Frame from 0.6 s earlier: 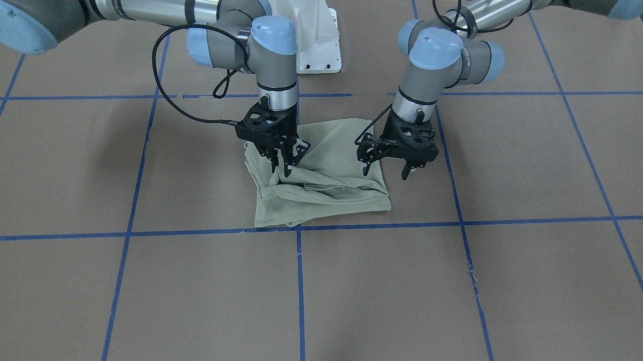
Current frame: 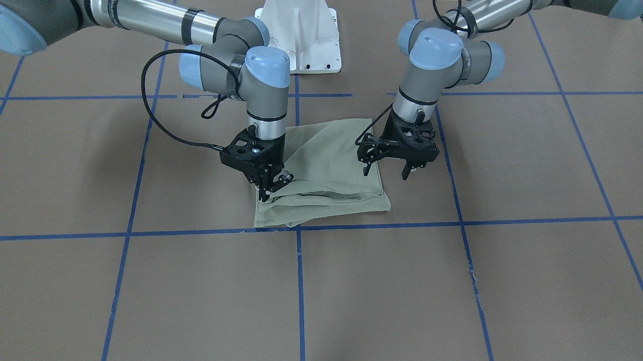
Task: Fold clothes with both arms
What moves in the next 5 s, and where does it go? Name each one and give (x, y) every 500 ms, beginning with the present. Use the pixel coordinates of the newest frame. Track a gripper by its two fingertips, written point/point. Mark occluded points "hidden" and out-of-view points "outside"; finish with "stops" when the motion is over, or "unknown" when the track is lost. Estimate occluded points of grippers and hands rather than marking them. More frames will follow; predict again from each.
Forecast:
pale green garment: (320, 173) (320, 175) (320, 177) (319, 178) (319, 178) (321, 181) (324, 184) stops
robot's left gripper: (402, 178)/(367, 174) (402, 178)/(367, 174) (400, 179)/(365, 176) (386, 188)/(353, 188) (372, 199)/(363, 199) (383, 211)/(382, 211) (397, 216)/(396, 216) (427, 207)/(394, 204) (513, 186)/(471, 178) (642, 166)/(593, 155) outside
robot's right gripper: (265, 200)/(264, 200) (270, 222)/(265, 220) (286, 218)/(256, 212) (265, 194)/(224, 189) (260, 190)/(219, 186) (257, 190)/(216, 186) (251, 191)/(211, 188) (231, 194)/(189, 195) (140, 200)/(91, 207) outside outside

